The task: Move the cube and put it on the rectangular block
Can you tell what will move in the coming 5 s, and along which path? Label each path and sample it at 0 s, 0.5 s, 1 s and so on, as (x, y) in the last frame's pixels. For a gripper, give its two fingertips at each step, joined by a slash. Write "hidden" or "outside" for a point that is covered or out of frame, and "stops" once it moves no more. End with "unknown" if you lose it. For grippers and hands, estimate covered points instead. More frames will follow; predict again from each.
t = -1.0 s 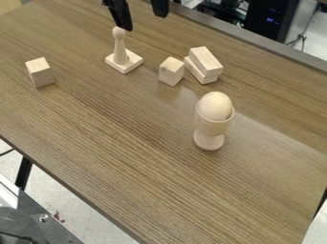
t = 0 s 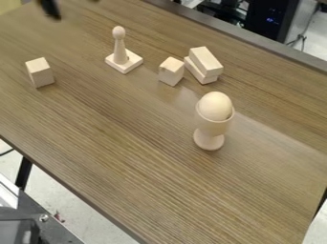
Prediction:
wooden cube: (40, 72) (40, 72) (40, 72) (40, 71) (44, 69) (47, 67) (62, 61) (95, 48) (129, 35) (159, 27) (177, 38)
black robot gripper: (57, 19)/(95, 1) (40, 40)/(79, 25) (23, 60)/(64, 48) (11, 77)/(53, 67) (22, 77)/(57, 68) (32, 77)/(62, 68) (52, 72)/(78, 64) (85, 59)/(111, 50) (118, 46)/(144, 37) (148, 37)/(174, 29) (165, 47)/(191, 42)

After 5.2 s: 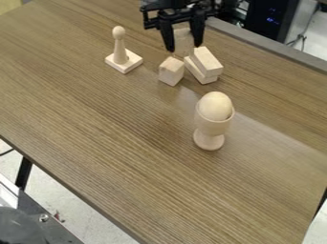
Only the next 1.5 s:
wooden cube: (183, 42) (189, 45) (191, 46) (194, 46)
black robot gripper: (171, 51)/(197, 46) (176, 54)/(203, 50) (179, 55)/(205, 50) (181, 55)/(207, 51)

